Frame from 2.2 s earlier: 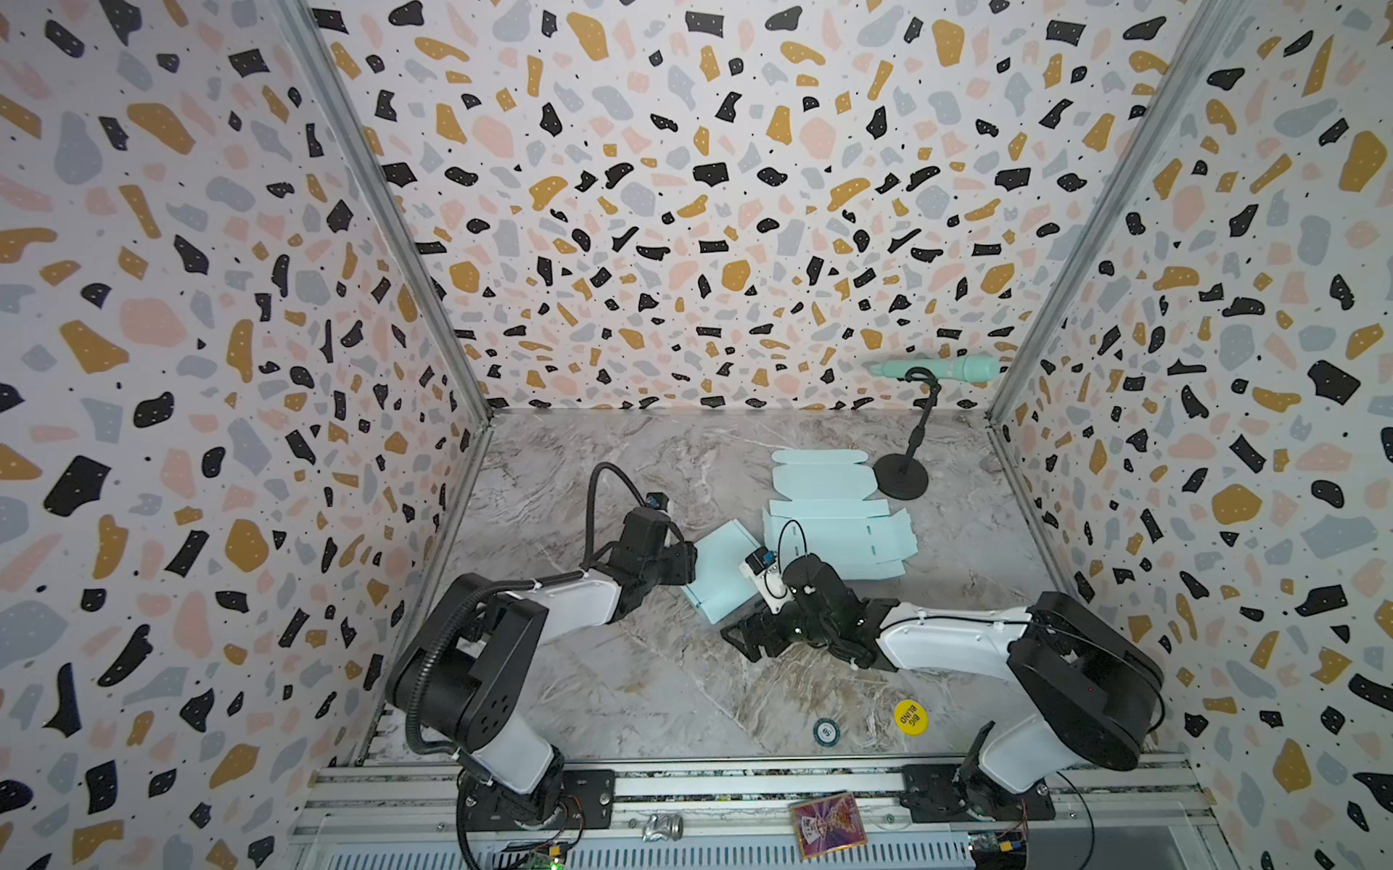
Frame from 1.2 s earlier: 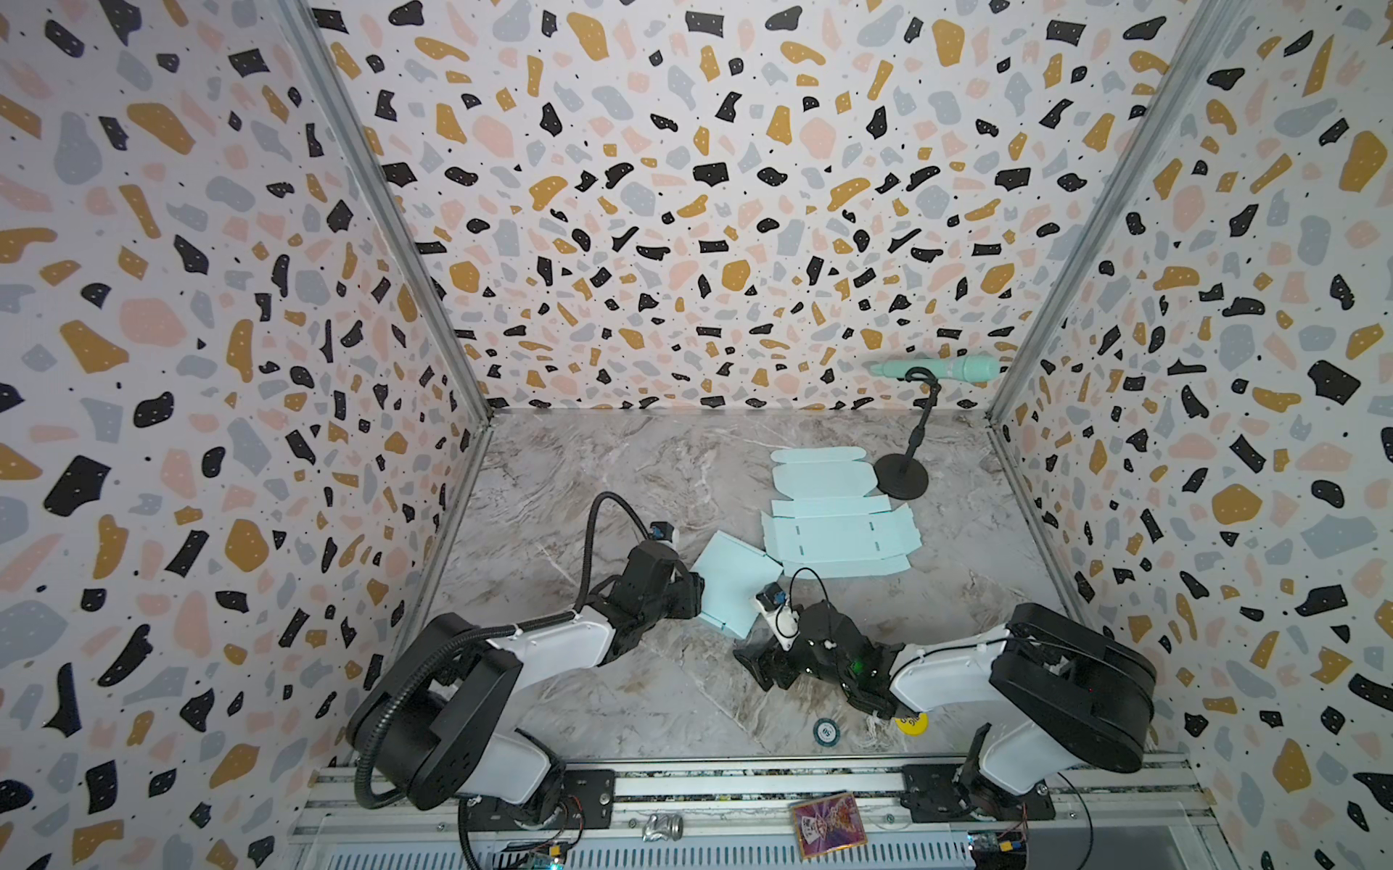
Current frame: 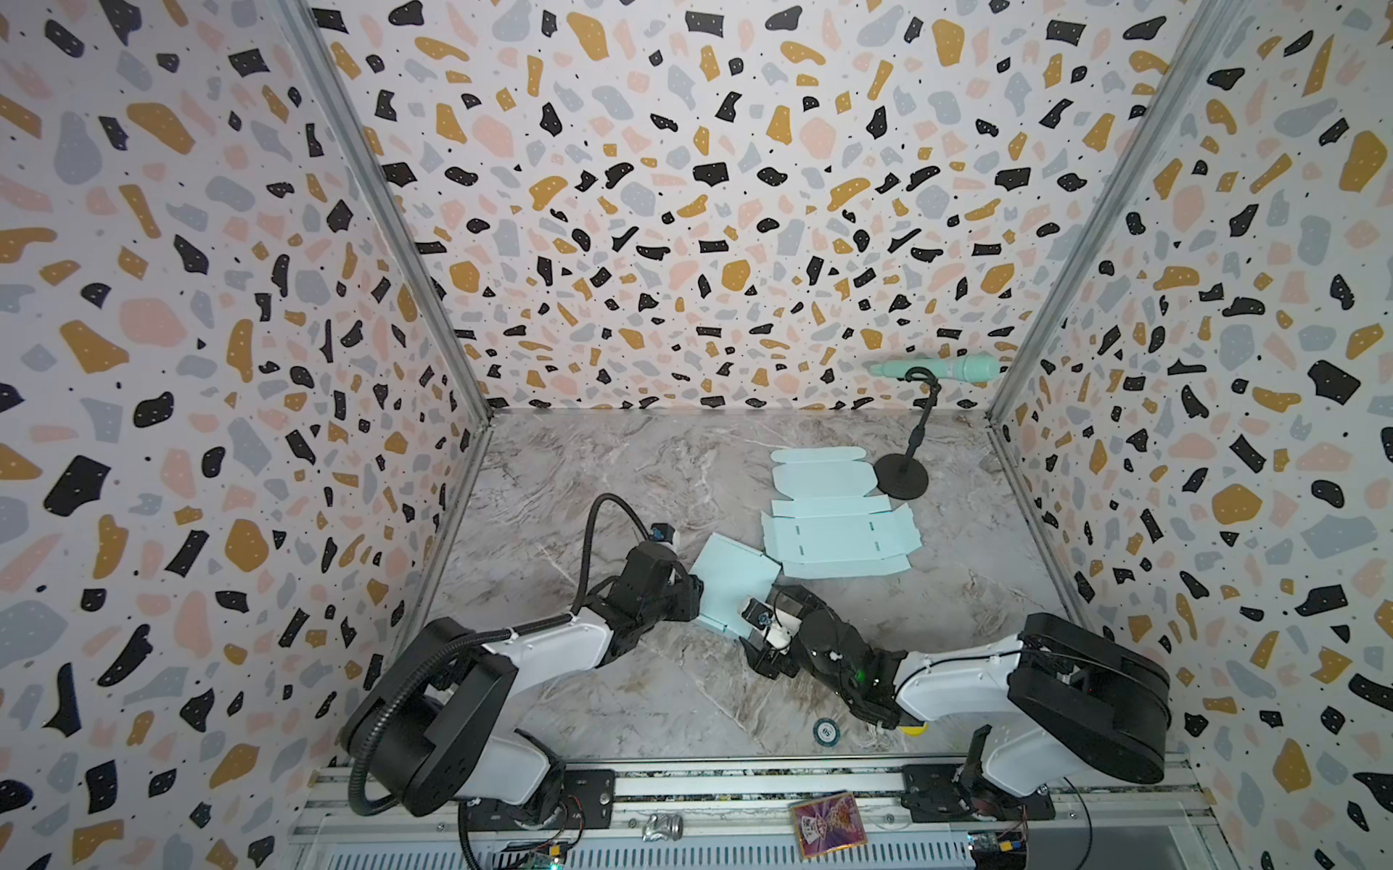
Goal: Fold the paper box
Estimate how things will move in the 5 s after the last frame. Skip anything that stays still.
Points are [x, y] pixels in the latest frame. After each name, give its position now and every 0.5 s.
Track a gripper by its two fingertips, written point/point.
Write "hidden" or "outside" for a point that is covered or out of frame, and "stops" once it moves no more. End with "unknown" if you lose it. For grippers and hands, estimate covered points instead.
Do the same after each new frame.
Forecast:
robot's right gripper: [740, 636]/[772, 588] [728, 638]/[755, 588] [730, 631]/[754, 587] [730, 627]/[752, 586] [732, 625]/[752, 589] [733, 623]/[752, 589] [736, 624]/[756, 590] [731, 616]/[751, 585] [731, 608]/[753, 581] [722, 617]/[749, 583] [754, 583]/[782, 560]

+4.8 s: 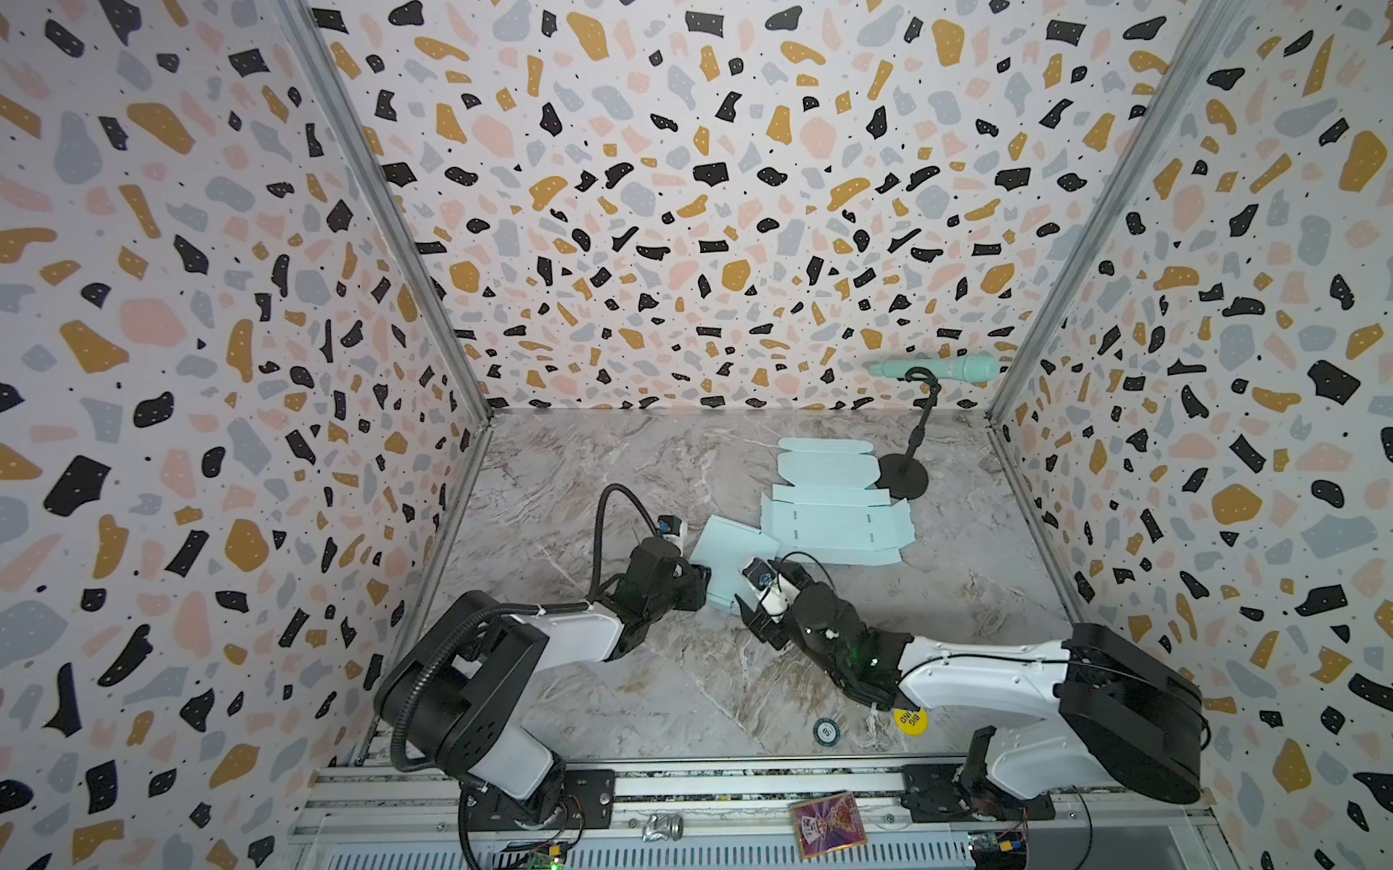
robot's left gripper: [685, 573]/[710, 576] [688, 571]/[713, 574] [687, 569]/[712, 572] [687, 570]/[712, 572] [687, 570]/[712, 572] [686, 569]/[710, 571] [682, 567]/[706, 569] [685, 570]/[709, 573] [698, 571]/[744, 591] [730, 576]/[773, 603] [725, 581]/[739, 590]
robot's right gripper: [738, 593]/[769, 563] [752, 601]/[770, 585] [744, 589]/[759, 578] [740, 609]/[753, 599] [739, 611]/[751, 601] [739, 607]/[746, 601] [732, 607]/[739, 602] [716, 654]/[723, 644] [825, 551]/[855, 543] [867, 557]/[899, 560] [869, 553]/[899, 555]

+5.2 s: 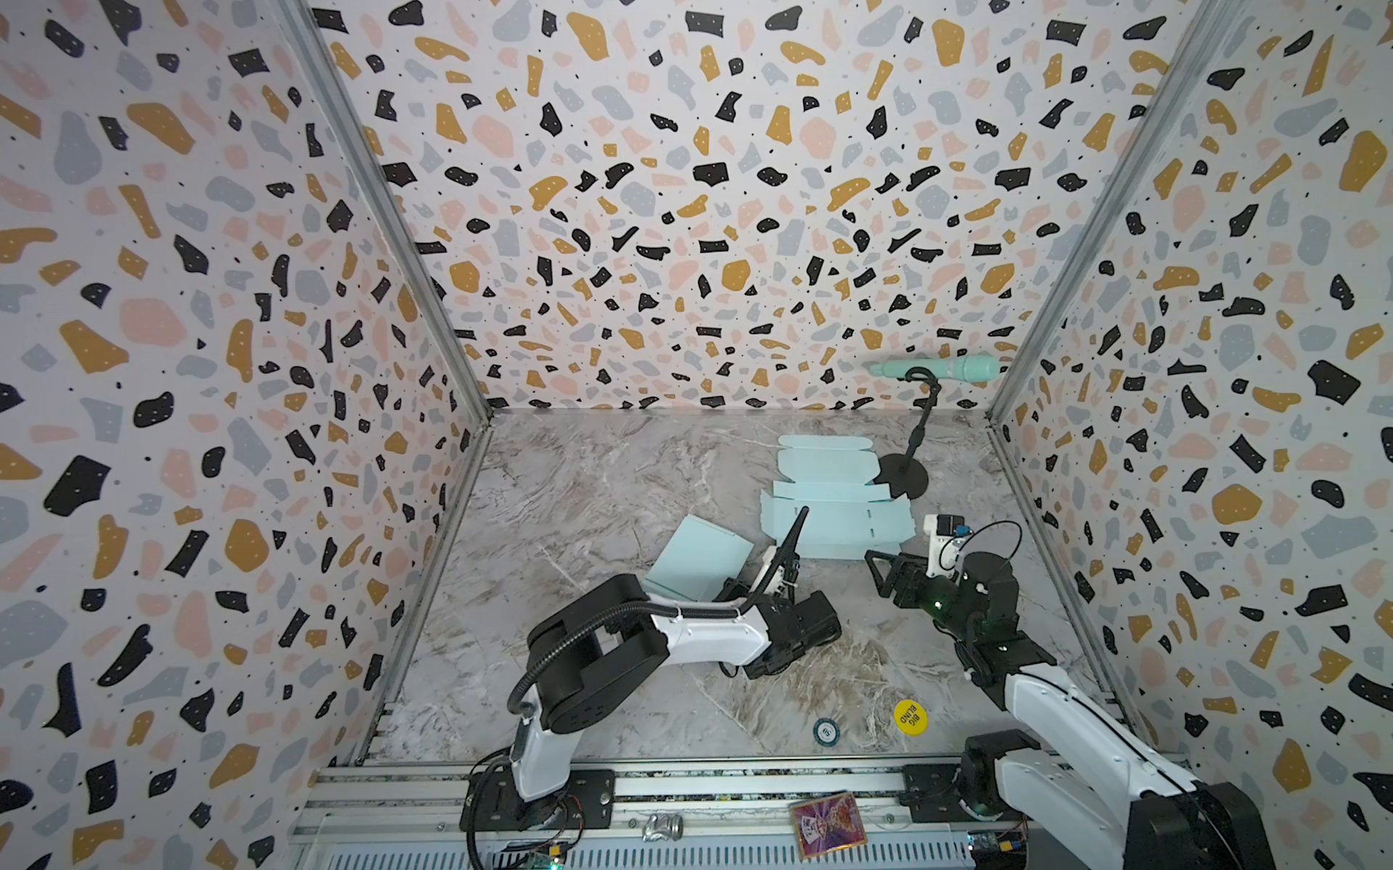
mint folded paper box: [699, 561] [699, 561] [696, 560] [689, 556] hidden [753, 611] [758, 616] [763, 622] stops
robot's left gripper: [729, 581]/[730, 581] [717, 568]/[754, 595] [713, 567]/[736, 590] [705, 569]/[706, 570] [705, 553]/[706, 554] [734, 587]/[736, 588] [752, 599]/[753, 600] [761, 595]/[764, 598] [718, 562]/[755, 575] [713, 619]/[741, 625] [721, 639]/[724, 640]
robot's right gripper: [870, 553]/[898, 555] [863, 559]/[895, 559] [869, 559]/[901, 560] [869, 565]/[901, 566] [844, 577]/[874, 567] [800, 598]/[825, 568] [789, 583]/[810, 560] [782, 587]/[802, 567] [777, 588]/[800, 573] [783, 597]/[809, 587] [783, 604]/[811, 594]

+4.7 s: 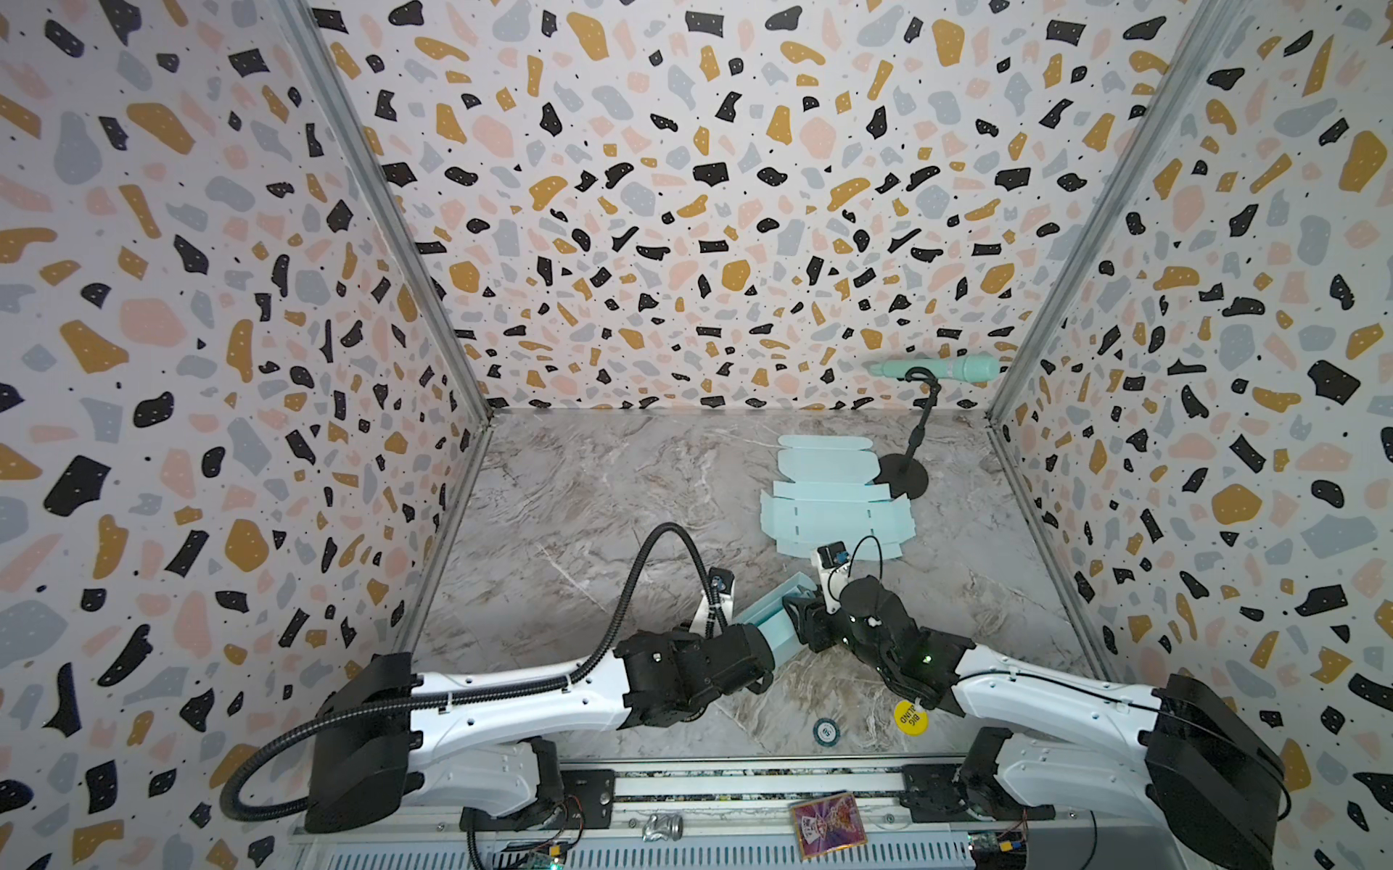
robot's left gripper: [710, 629]/[739, 635] [721, 638]/[723, 639] [699, 608]/[700, 608] [694, 608]/[695, 608] [705, 609]/[706, 609] [706, 607]/[707, 608] [709, 604]/[710, 604] stops
robot's right gripper: [784, 600]/[811, 590] [786, 609]/[813, 599] [784, 642]/[813, 628] [787, 638]/[815, 613] [775, 619]/[796, 607] [775, 616]/[795, 607] [774, 637]/[800, 620] [804, 603]/[829, 593] [805, 615]/[817, 610] stops

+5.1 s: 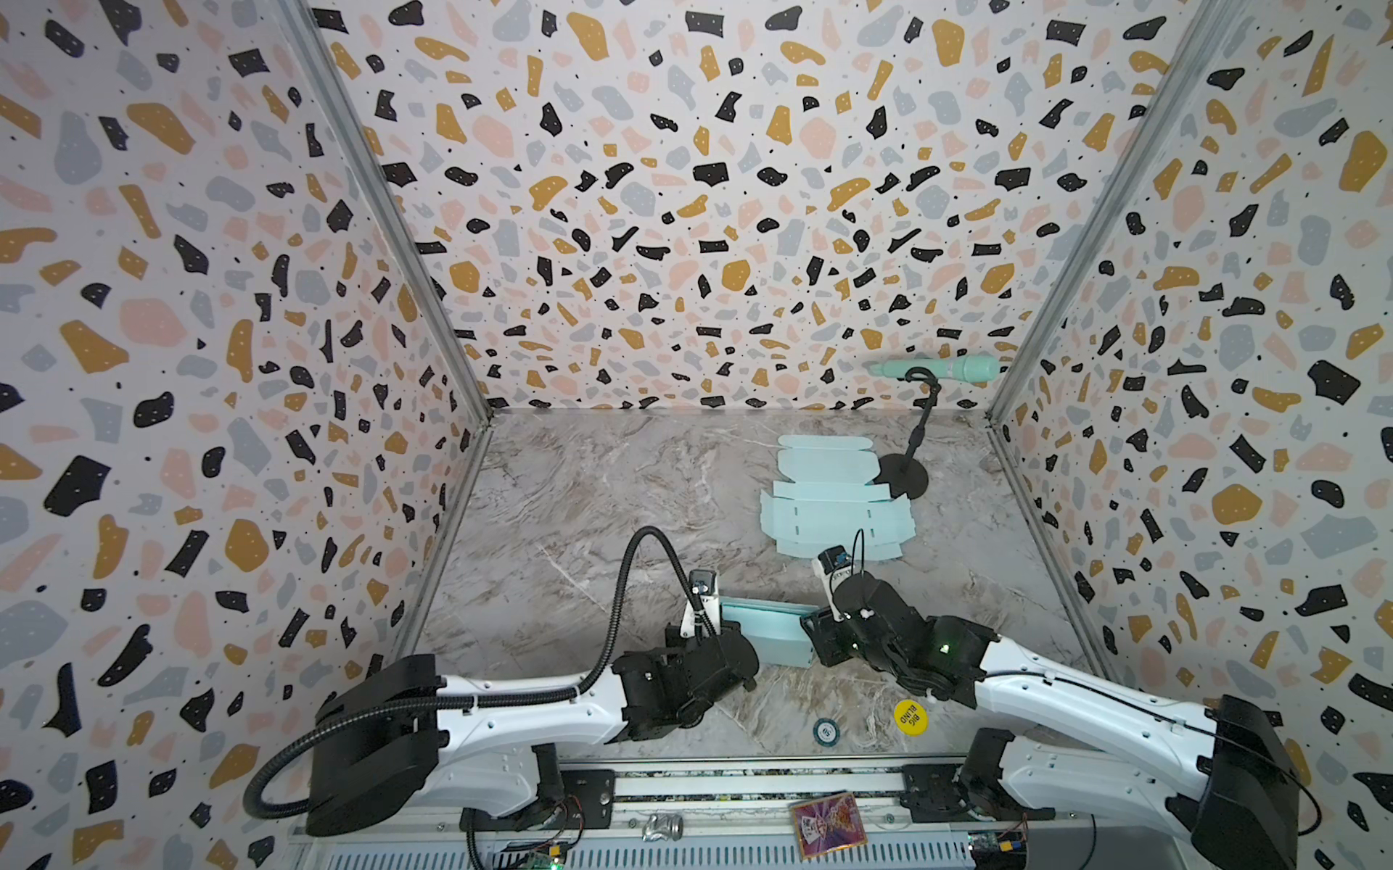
robot's right gripper: [800, 621]/[818, 615] [799, 616]/[809, 613] [778, 577]/[790, 573] [780, 579]/[793, 576] [785, 591]/[804, 588] [798, 602]/[815, 600] [808, 609]/[814, 608] [806, 606]/[809, 605] stops

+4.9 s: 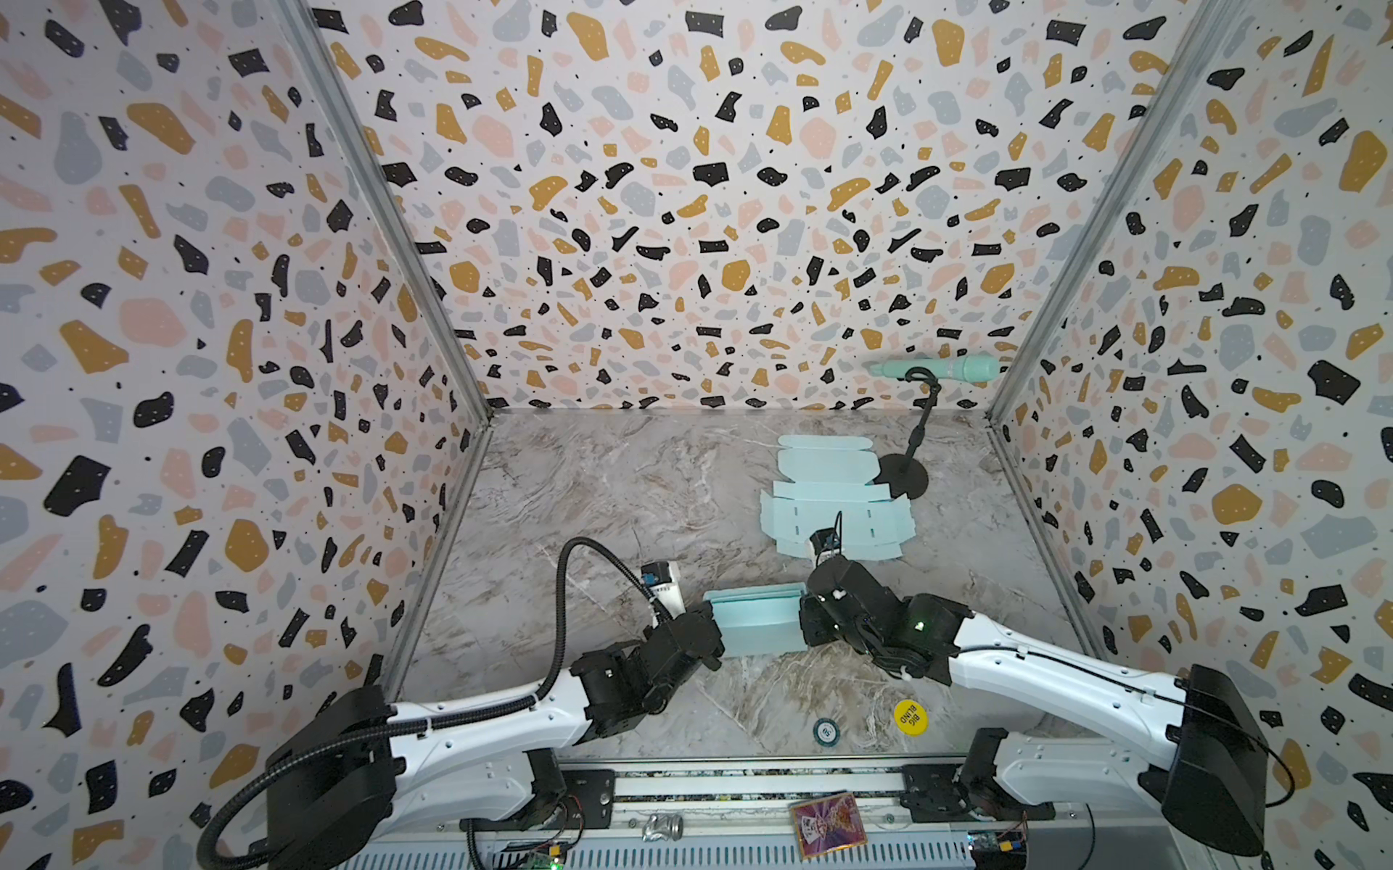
robot's right gripper: [800, 603]/[803, 602] [801, 602]/[804, 601] [799, 600]/[803, 599] [792, 601]/[809, 598] [814, 589]/[832, 586] [815, 591]/[827, 587] [808, 592]/[823, 588] [811, 597]/[821, 594] [808, 588]/[808, 588] [799, 587]/[800, 586] [801, 598]/[802, 598]

